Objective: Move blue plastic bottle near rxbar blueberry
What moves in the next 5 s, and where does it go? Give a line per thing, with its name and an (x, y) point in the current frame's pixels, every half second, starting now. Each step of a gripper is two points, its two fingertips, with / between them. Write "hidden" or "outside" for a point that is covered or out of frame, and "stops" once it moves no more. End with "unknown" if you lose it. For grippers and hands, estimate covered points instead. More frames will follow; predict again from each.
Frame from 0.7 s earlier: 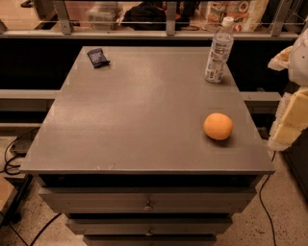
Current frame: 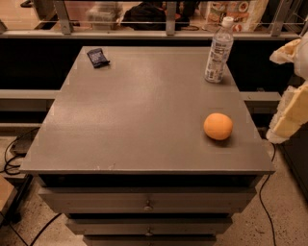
clear plastic water bottle: (219, 52) (219, 52) (219, 52) (219, 52) (219, 52) (219, 52) (219, 52) (219, 52) (219, 51) (212, 48) (194, 39)
robot gripper: (272, 139)/(272, 58) (264, 120)/(275, 50) (256, 101)/(277, 42) (248, 88)/(270, 39) (238, 79)/(267, 36) (223, 67)/(257, 34) (206, 62)/(236, 37) (202, 62)/(226, 38) (202, 58)/(218, 42) (198, 51)/(206, 43) (181, 42)/(189, 35)

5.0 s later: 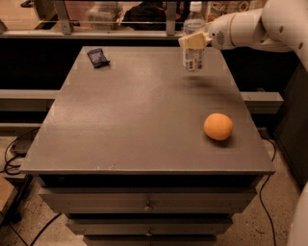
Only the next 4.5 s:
clear plastic water bottle: (194, 39) (192, 38) (178, 38) (158, 39) (138, 42) (125, 44) (117, 42) (118, 41) (120, 39) (124, 39)
robot gripper: (181, 42)/(189, 35) (179, 42)/(187, 34) (165, 41)/(173, 34) (145, 42)/(154, 35) (125, 46)/(134, 38) (112, 47)/(121, 40) (103, 45)/(114, 37) (105, 42)/(115, 36) (107, 40)/(117, 34) (111, 40)/(122, 34)

